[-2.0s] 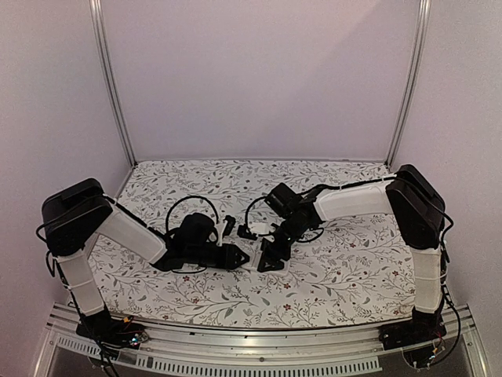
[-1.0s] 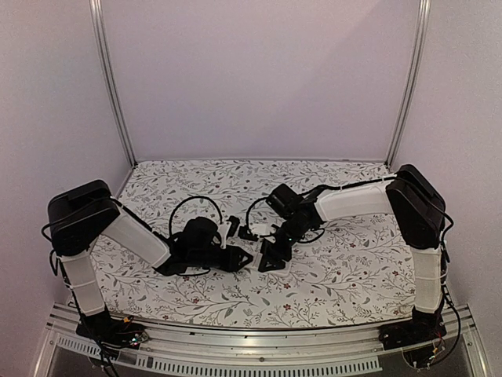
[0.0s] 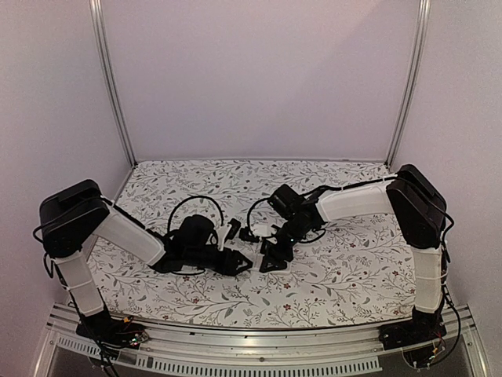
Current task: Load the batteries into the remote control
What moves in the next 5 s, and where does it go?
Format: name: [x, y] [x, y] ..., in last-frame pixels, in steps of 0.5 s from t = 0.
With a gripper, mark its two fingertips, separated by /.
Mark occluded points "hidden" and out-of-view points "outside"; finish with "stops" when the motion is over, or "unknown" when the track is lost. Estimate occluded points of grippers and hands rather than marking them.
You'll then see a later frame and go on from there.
robot's left gripper: [240, 263]/[250, 266] [243, 261]/[252, 264] [243, 261]/[252, 264] [246, 262]/[252, 264] [247, 263]/[253, 265] [239, 271]/[249, 274] [228, 270]/[237, 273] [242, 266]/[250, 267] [248, 267]/[253, 267] stops
robot's right gripper: [264, 272]/[264, 254] [264, 272]/[264, 254] [264, 272]/[264, 255] [263, 271]/[265, 256] [264, 273]/[266, 254] [282, 260]/[290, 235] [300, 224]/[319, 212] [294, 250]/[306, 247] [291, 260]/[297, 259] stops

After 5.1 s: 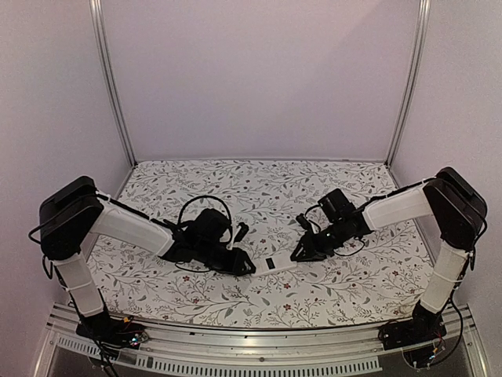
white remote control with red face: [273, 264] [273, 263] [273, 263] [278, 249] [288, 219] [293, 212] [288, 215] [282, 231] [276, 245] [277, 248] [278, 251]
robot's left gripper: [246, 269]/[255, 270] [243, 246]/[260, 256] [260, 259]/[271, 276] [262, 260]/[269, 273] [283, 219]/[287, 228] [289, 218]/[290, 226] [282, 214]/[284, 224] [224, 183]/[240, 192] [207, 201]/[229, 207] [204, 205]/[226, 211] [204, 206]/[226, 212]
robot's right gripper: [292, 257]/[297, 258] [301, 239]/[312, 241] [315, 232]/[328, 233] [320, 227]/[332, 227] [306, 214]/[311, 205] [295, 199]/[295, 191] [289, 196]/[289, 191] [273, 203]/[284, 201] [264, 237]/[278, 230] [264, 244]/[278, 237] [262, 246]/[277, 238]

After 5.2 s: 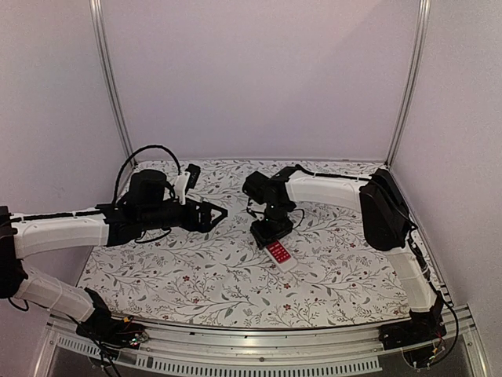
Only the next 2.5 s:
robot's left gripper: [205, 207]/[227, 213] [204, 212]/[226, 217] [205, 214]/[228, 219] [205, 212]/[229, 215] [205, 211]/[229, 214] [207, 197]/[233, 198]
robot's right gripper: [261, 247]/[277, 239] [261, 245]/[282, 236] [295, 233]/[317, 223] [299, 253]/[320, 240] [285, 265]/[307, 251] [298, 236]/[325, 225]

